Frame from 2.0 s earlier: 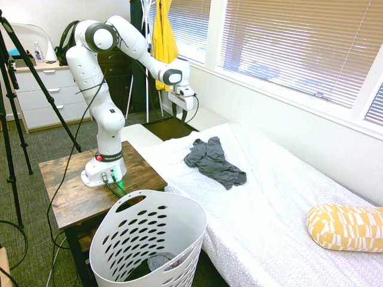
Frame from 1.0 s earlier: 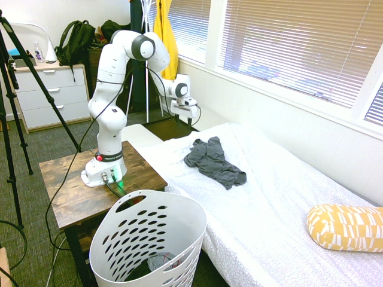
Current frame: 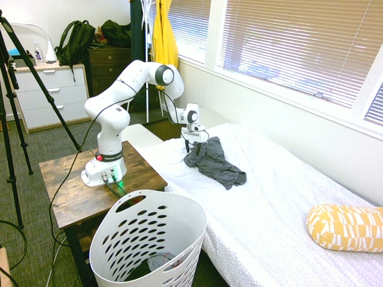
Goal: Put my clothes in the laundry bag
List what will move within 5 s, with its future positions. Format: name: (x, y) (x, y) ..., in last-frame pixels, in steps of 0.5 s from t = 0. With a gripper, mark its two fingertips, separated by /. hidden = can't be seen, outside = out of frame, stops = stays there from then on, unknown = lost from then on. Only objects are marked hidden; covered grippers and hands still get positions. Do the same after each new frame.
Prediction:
dark gray shirt: (214, 163) (214, 163) (214, 163) (215, 164) (215, 164) (214, 162) (213, 156) (211, 144) (204, 140) (188, 167) (180, 190)
gripper: (199, 154)/(190, 151) (199, 157)/(191, 155) (200, 159)/(193, 158) (199, 160)/(196, 159) (198, 160)/(197, 160) (196, 151)/(196, 151) (205, 126)/(205, 126) (216, 96)/(216, 96) (217, 78)/(216, 78) (184, 117)/(184, 117) (150, 159)/(150, 158)

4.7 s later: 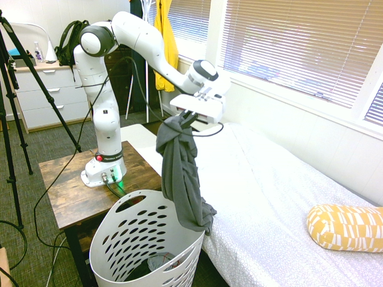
dark gray shirt: (182, 176) (180, 197) (177, 217) (183, 228) (185, 231) (185, 230) stops
gripper: (171, 134)/(170, 134) (148, 172)/(148, 172) (150, 201)/(150, 201) (158, 209)/(153, 207) (176, 202)/(166, 197) (197, 184)/(182, 179) (203, 197)/(191, 194) (206, 203)/(196, 202) (206, 205)/(196, 204) (203, 204)/(198, 203) (202, 201)/(200, 201)

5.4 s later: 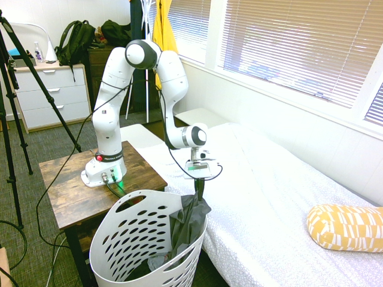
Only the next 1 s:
dark gray shirt: (187, 228) (167, 240) (151, 262)
gripper: (199, 198)/(199, 198) (154, 199)/(154, 199) (149, 211)/(147, 211)

